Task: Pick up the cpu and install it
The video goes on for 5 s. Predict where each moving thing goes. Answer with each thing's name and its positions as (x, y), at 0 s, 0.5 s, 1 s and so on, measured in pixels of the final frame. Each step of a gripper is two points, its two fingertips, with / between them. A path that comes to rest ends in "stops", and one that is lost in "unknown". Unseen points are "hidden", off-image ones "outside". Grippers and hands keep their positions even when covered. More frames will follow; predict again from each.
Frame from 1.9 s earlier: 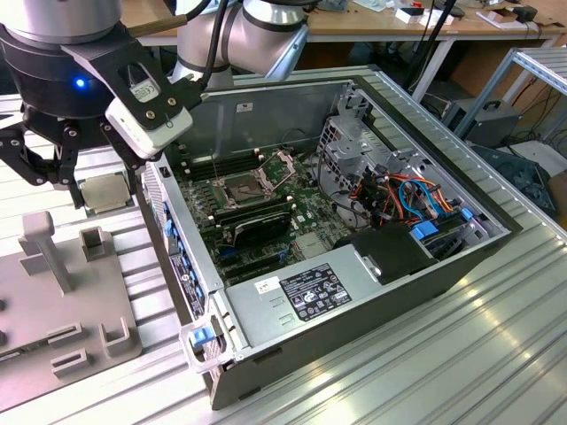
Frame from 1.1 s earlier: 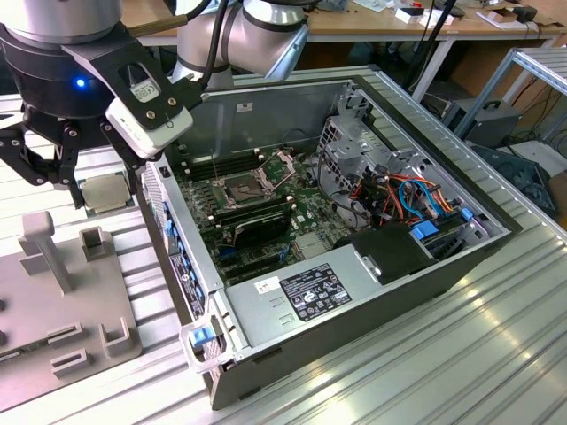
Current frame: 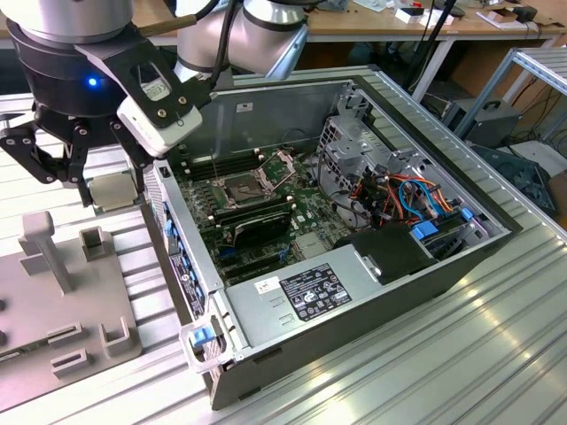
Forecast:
square silver CPU chip: (113, 191) (121, 190) (132, 188) (141, 186) (147, 185) (149, 185) (151, 184) (153, 184) (156, 183) (163, 182) (169, 180)
gripper: (137, 189)/(92, 201) (145, 188)/(100, 199) (154, 186)/(111, 197) (162, 184)/(120, 195) (168, 183)/(126, 193) (171, 182)/(129, 193) (174, 181)/(133, 192) (175, 181)/(134, 191) (176, 181)/(135, 191) (179, 180)/(138, 191) (186, 179)/(146, 189)

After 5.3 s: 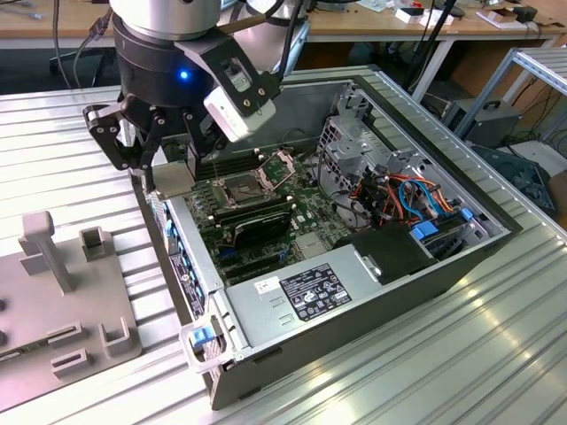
square silver CPU chip: (173, 180) (177, 179) (182, 178) (187, 176) (191, 175) (195, 175) (198, 175) (199, 174) (199, 174) (201, 174) (204, 173)
gripper: (192, 178)/(152, 188) (197, 177)/(158, 186) (201, 176)/(163, 185) (206, 175)/(169, 184) (209, 174)/(172, 184) (213, 173)/(175, 183) (215, 173)/(178, 182) (217, 173)/(180, 182) stops

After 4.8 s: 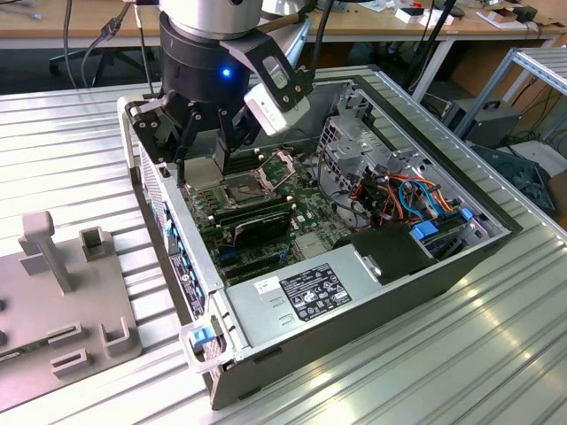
square silver CPU chip: (203, 174) (206, 172) (208, 172) (209, 172) (210, 172) (211, 172) (213, 171) (217, 170) (220, 169) stops
gripper: (218, 172)/(182, 181) (222, 171)/(186, 181) (224, 171)/(188, 180) (225, 171)/(189, 180) (225, 171)/(189, 180) (227, 170)/(191, 179) (231, 170)/(195, 178) (234, 169)/(199, 178) stops

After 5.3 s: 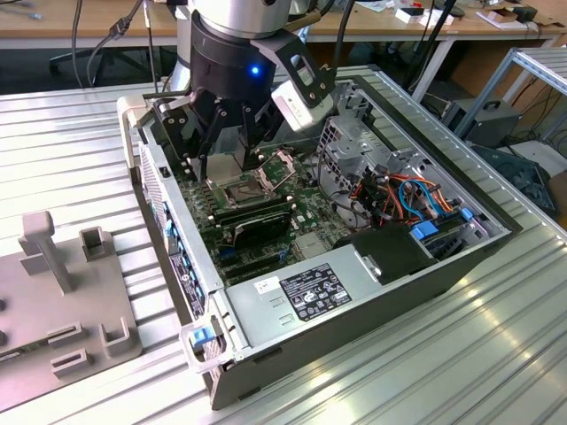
square silver CPU chip: (223, 169) (224, 169) (225, 168) (226, 168) (234, 167) (244, 165) (254, 164) (263, 162) (272, 161) stops
gripper: (238, 168)/(203, 177) (239, 168)/(204, 176) (239, 168)/(204, 176) (242, 167)/(207, 176) (248, 166)/(214, 174) (258, 164)/(226, 172) (267, 163)/(235, 171) (276, 161)/(246, 169) (285, 160)/(255, 167) stops

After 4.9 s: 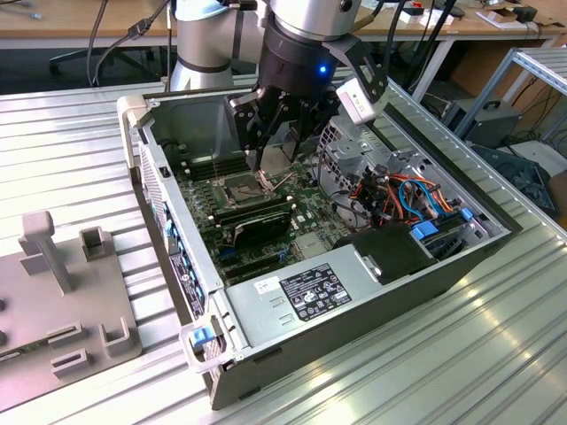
square silver CPU chip: (275, 160) (273, 159) (272, 158) (271, 158) (269, 156) (266, 153) (263, 149) (258, 142) (254, 136) (252, 134) (250, 131)
gripper: (286, 159)/(256, 167) (286, 159)/(256, 167) (284, 157)/(254, 165) (283, 156)/(253, 164) (281, 154)/(251, 162) (278, 151)/(249, 158) (275, 147)/(246, 153) (270, 140)/(241, 147) (264, 133)/(236, 139) (260, 128)/(232, 134) (257, 126)/(230, 132)

